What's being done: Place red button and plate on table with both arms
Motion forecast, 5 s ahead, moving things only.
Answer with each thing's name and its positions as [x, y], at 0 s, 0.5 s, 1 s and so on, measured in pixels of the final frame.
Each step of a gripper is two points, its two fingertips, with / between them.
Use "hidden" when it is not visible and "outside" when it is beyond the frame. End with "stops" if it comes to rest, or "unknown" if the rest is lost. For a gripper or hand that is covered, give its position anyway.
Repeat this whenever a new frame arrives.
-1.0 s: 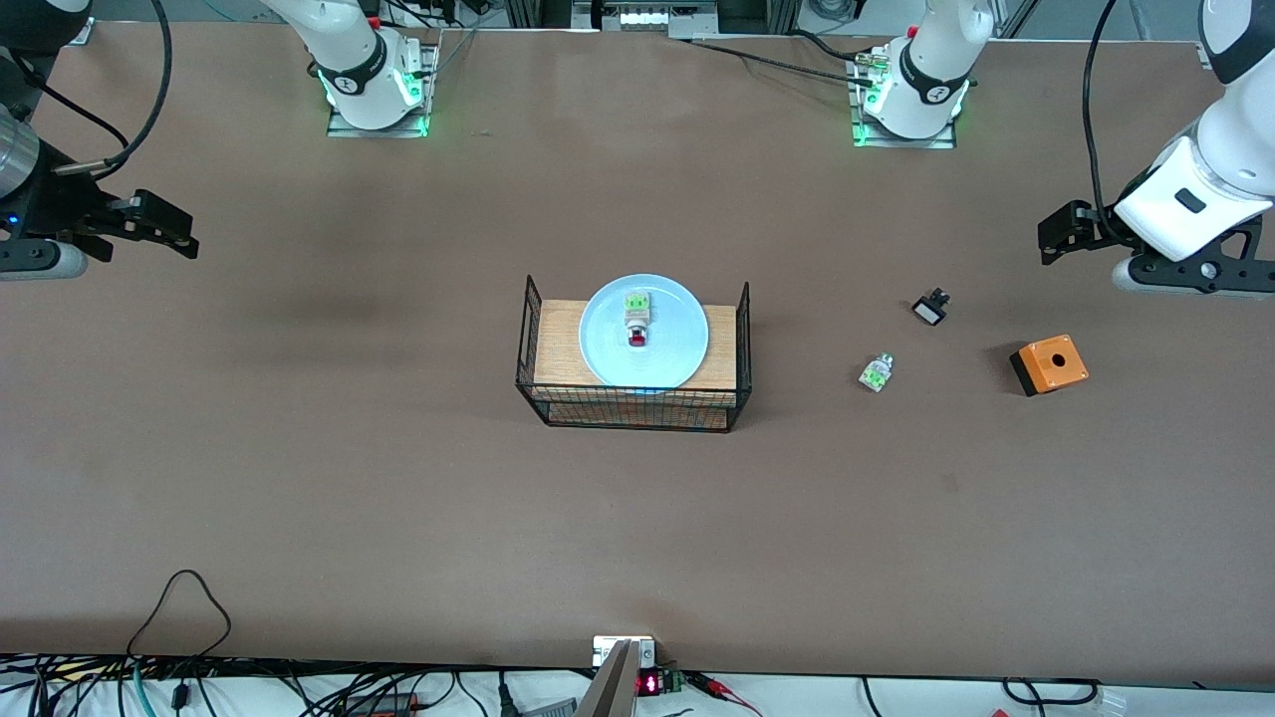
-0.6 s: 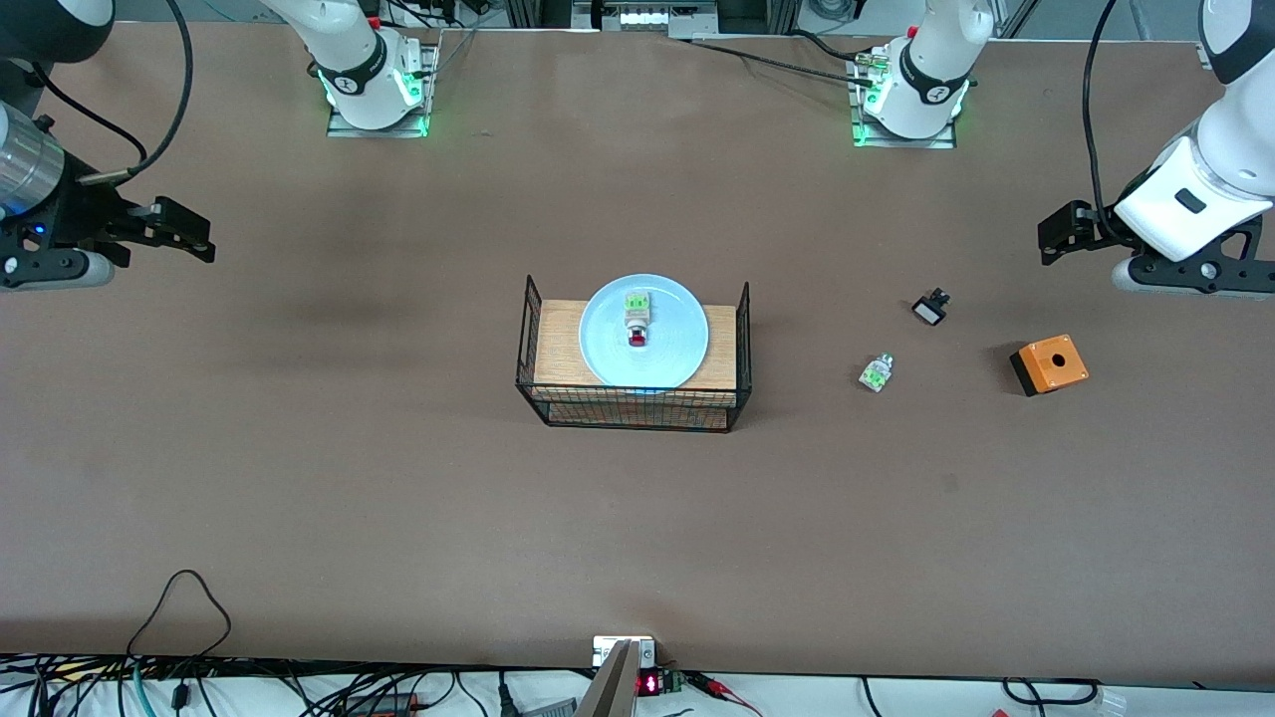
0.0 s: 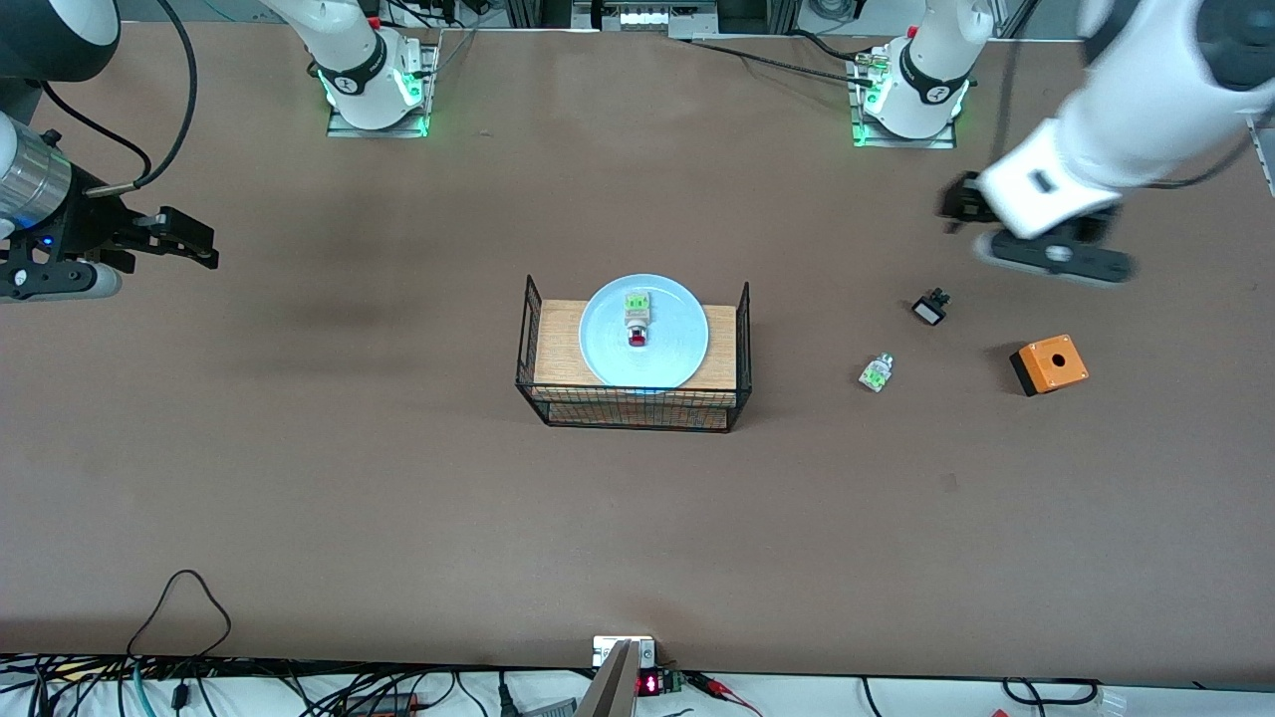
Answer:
red button with green and white body: [637, 317] [637, 317] hidden hidden hidden hidden hidden hidden [986, 410] [968, 410] [966, 408]
robot's left gripper: [954, 228]/[1032, 243] [762, 264]/[831, 269] [629, 299]/[693, 295] [595, 306]/[655, 305] [610, 324]/[648, 323] [634, 314]/[660, 312] [770, 321]/[801, 318] [956, 381]/[987, 386] [968, 415]/[992, 422] [953, 411]/[975, 418] [948, 407]/[993, 422]
robot's right gripper: [135, 265]/[211, 262] [131, 267]/[207, 264] [133, 268]/[209, 265] [136, 272]/[208, 271] [146, 276]/[212, 275] [162, 273]/[226, 276] [332, 232]/[396, 254] [513, 241]/[566, 275] [576, 283]/[617, 323] [577, 283]/[616, 322] [586, 290]/[610, 314]

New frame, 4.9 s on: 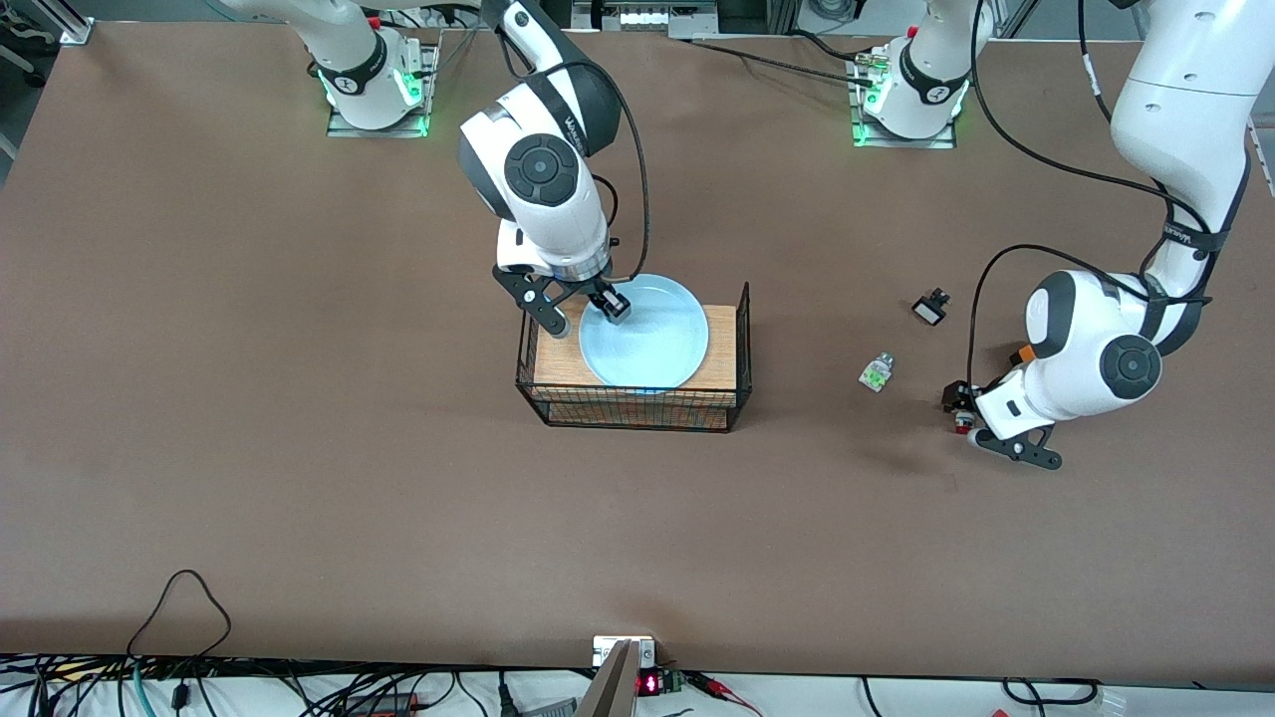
light blue plate: [643, 333] [643, 335] [634, 335] [593, 328] [552, 322] [485, 317] [348, 320] [310, 326] [323, 334] [337, 343] [337, 343]
robot's left gripper: [946, 408]/[984, 420] [981, 392]/[1039, 410] [1030, 346]/[1098, 365] [1039, 312]/[1116, 323] [1067, 301]/[1146, 305] [1057, 256]/[1138, 260] [1061, 239]/[1141, 242] stops
robot's right gripper: [582, 287]/[612, 317] [592, 294]/[607, 309] [598, 300]/[599, 301] [600, 292]/[602, 293] [570, 262]/[571, 263] [404, 287]/[406, 288] [243, 312]/[245, 312] [255, 334]/[256, 334] [275, 341]/[279, 341] [241, 340]/[282, 339] [197, 310]/[262, 312]

